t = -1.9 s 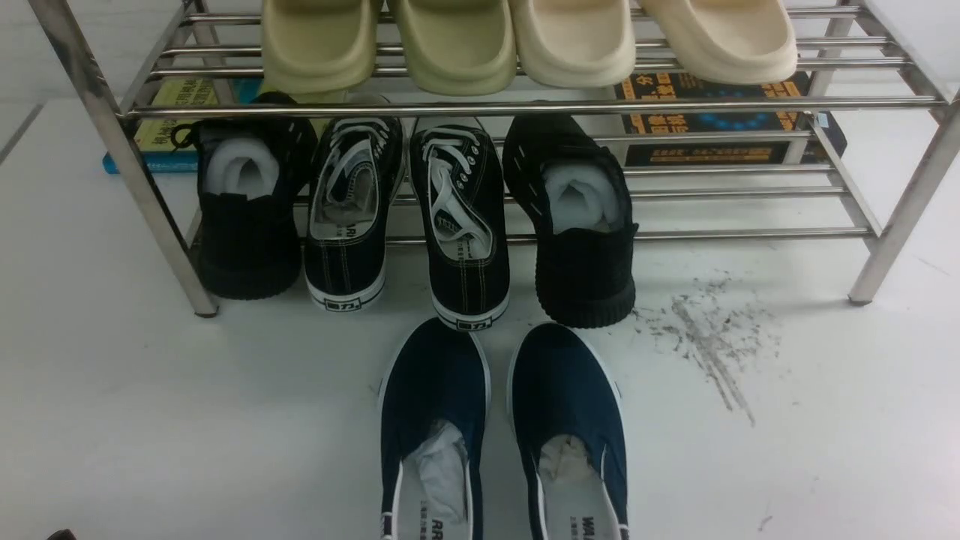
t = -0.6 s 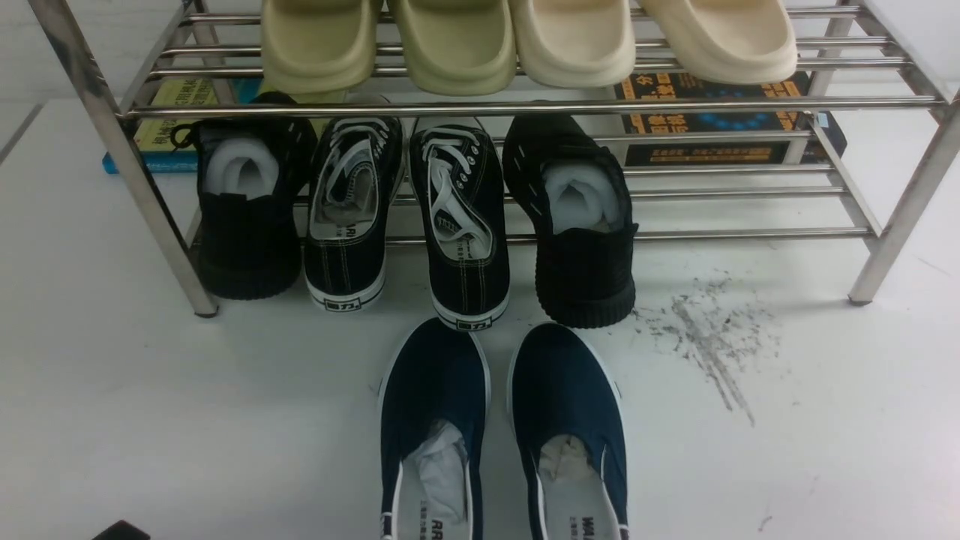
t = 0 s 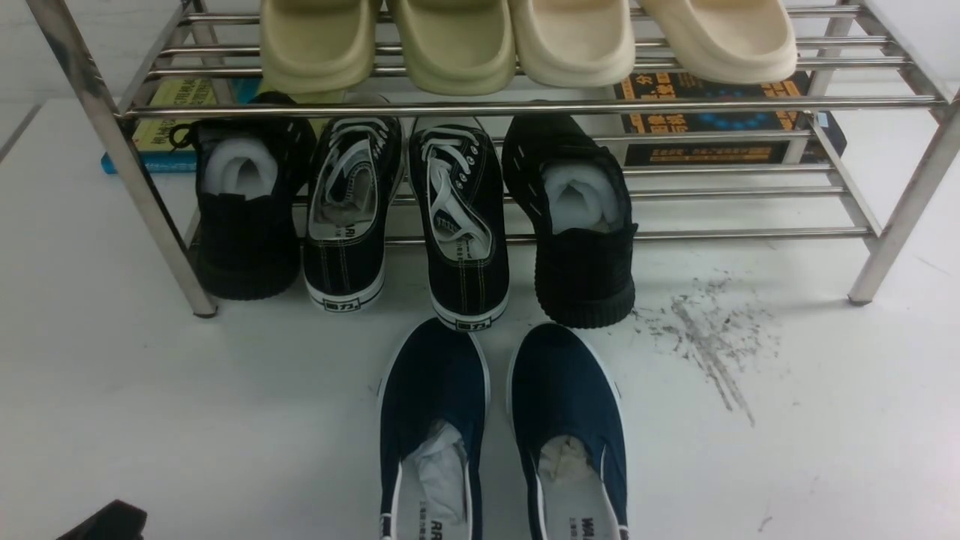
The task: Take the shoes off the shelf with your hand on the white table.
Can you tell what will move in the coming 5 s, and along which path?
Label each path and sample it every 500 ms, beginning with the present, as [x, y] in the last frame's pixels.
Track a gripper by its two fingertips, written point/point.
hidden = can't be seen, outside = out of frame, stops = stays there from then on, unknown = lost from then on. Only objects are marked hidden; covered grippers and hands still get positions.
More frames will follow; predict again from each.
black canvas sneaker with white laces: [353, 206] [353, 206] [353, 206] [353, 206] [354, 206] [361, 207] [369, 208] [368, 220] [303, 261] [184, 382] [147, 435]
black canvas sneaker with white laces: [461, 219] [461, 219] [461, 219] [461, 219] [461, 219] [465, 221] [469, 222] [484, 231] [472, 229] stops
robot's left gripper: [122, 538]/[124, 519] [75, 468]/[75, 468] [253, 287]/[264, 283] [303, 203]/[355, 195] [311, 215]/[360, 215] [325, 227]/[338, 228] [339, 219]/[340, 219] [328, 217]/[330, 217] [254, 231]/[257, 231] [95, 320]/[99, 320] outside

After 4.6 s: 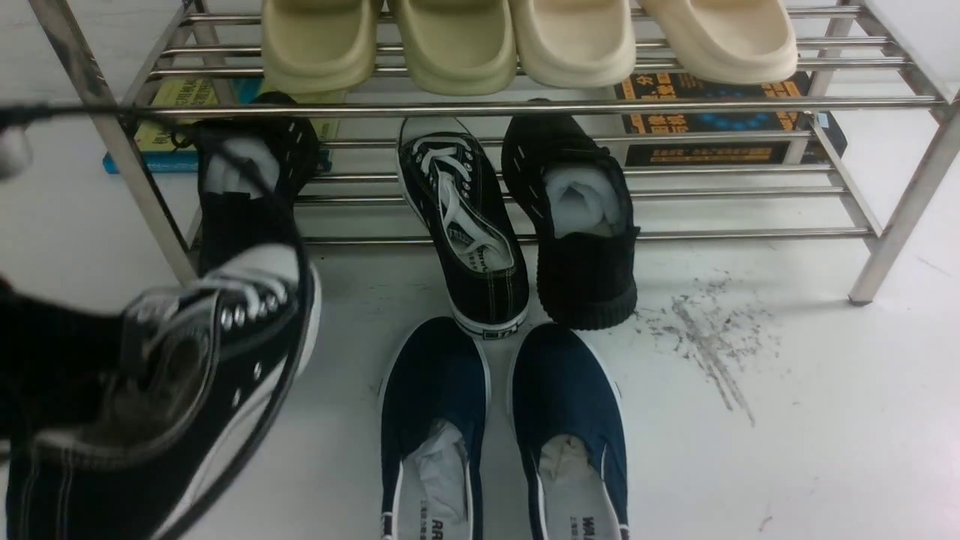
black canvas sneaker with white laces: [158, 409] [145, 441] [132, 472] [187, 460] [202, 454] [205, 453] [203, 451] stops
robot's left gripper: [76, 393]/[80, 393] outside [64, 470]/[68, 468] [140, 499]/[144, 497] [158, 532]/[161, 531] [181, 528]/[185, 526] [230, 498]/[234, 498] [136, 498]/[141, 498] [107, 495]/[152, 488] [194, 344]/[236, 334] [391, 289]/[397, 288]

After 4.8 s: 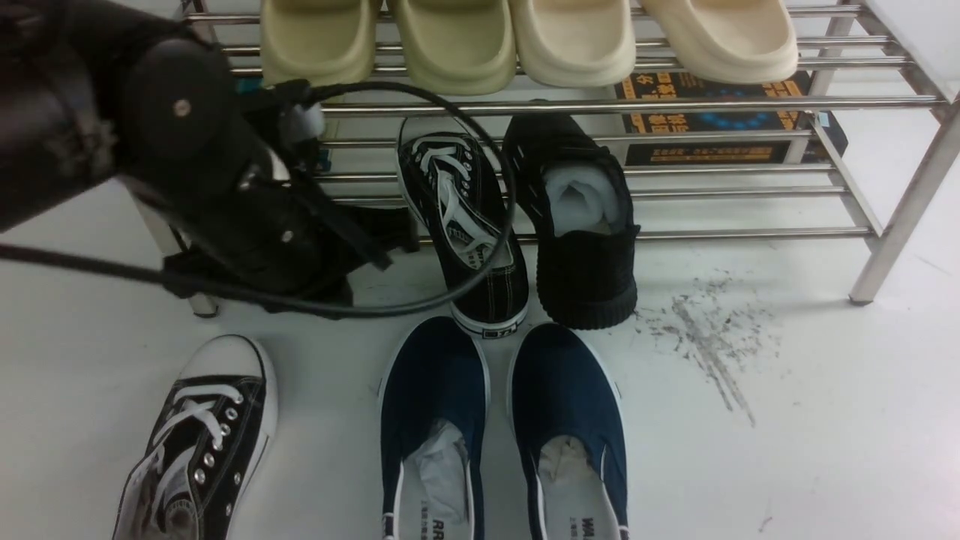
black canvas sneaker with white laces: [465, 226] [465, 226] [465, 226] [459, 232] [413, 252] [345, 362] [331, 396] [318, 430] stops
robot's left gripper: [342, 305]/[342, 305] [414, 234]/[452, 223] [437, 248]/[484, 231] [455, 255]/[457, 254] [361, 251]/[363, 250] [248, 440]/[251, 439] [234, 510]/[237, 509] [262, 507]/[266, 505] [239, 499]/[287, 484] [68, 424]/[125, 406] outside

